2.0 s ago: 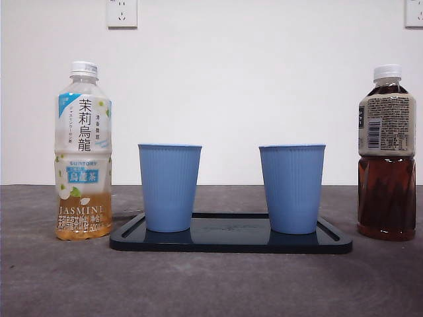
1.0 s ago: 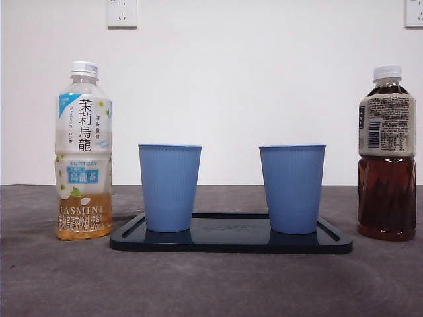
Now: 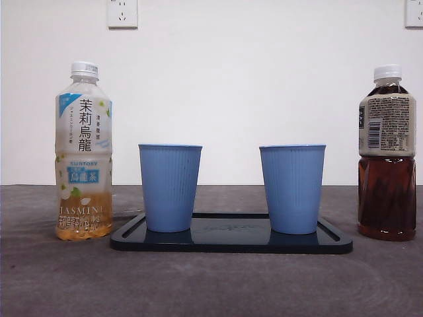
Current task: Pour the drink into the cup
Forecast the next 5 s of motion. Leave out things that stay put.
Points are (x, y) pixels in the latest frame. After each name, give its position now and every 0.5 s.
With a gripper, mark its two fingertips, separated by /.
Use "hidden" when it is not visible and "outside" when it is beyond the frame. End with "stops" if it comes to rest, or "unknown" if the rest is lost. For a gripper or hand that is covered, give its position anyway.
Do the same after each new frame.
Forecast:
dark tea bottle: (387, 156) (387, 156) (387, 156) (387, 156) (387, 156) (387, 156) (387, 156) (388, 156) (391, 151) (389, 86) (392, 88)
right gripper: outside outside outside outside outside (365, 109)/(422, 114) (356, 143)/(420, 147) (356, 162)/(406, 165) (363, 156)/(400, 158) (366, 97)/(399, 91) (391, 113)/(405, 96)

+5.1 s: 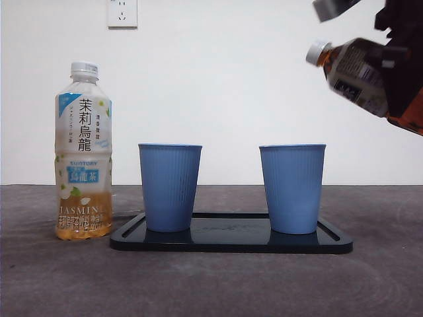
dark tea bottle: (392, 90) (380, 107) (381, 101) (381, 108) (386, 97) (402, 145) (383, 156) stops
right gripper: (395, 117)/(406, 98) (398, 135)/(400, 113) (400, 128)/(400, 107) (391, 135)/(395, 112) (367, 115)/(400, 104) (375, 152)/(414, 150) (357, 161)/(395, 162) (353, 151)/(400, 152) (358, 114)/(413, 116) (385, 58)/(422, 65) outside

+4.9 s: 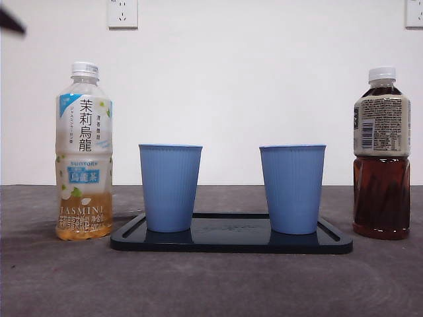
white-labelled jasmine tea bottle: (83, 155) (83, 155) (83, 155) (84, 155) (85, 155) (85, 155) (71, 116) (54, 82) (56, 83) (63, 102) (74, 106)
left gripper: (25, 32)/(0, 63) (77, 94)/(14, 120) (104, 128)/(45, 147) (117, 147)/(62, 160) (120, 153)/(69, 161) (119, 155)/(73, 161) (106, 119)/(62, 124) (87, 89)/(50, 90) (81, 97)/(53, 93) (74, 128)/(60, 111) (74, 135)/(77, 115)

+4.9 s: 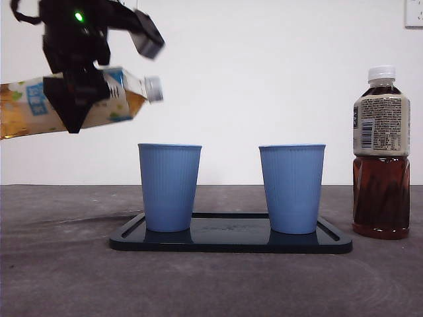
white-labelled jasmine tea bottle: (74, 103) (73, 111) (74, 109) (75, 108) (76, 79) (69, 68) (69, 105) (78, 134) (80, 152) stops
left gripper: (74, 132)/(74, 112) (73, 140)/(83, 119) (73, 138)/(85, 118) (77, 137)/(87, 117) (93, 104)/(78, 85) (97, 87)/(62, 77) (101, 113)/(61, 113) (109, 137)/(70, 140) (110, 154)/(71, 158) (126, 145)/(68, 154) outside

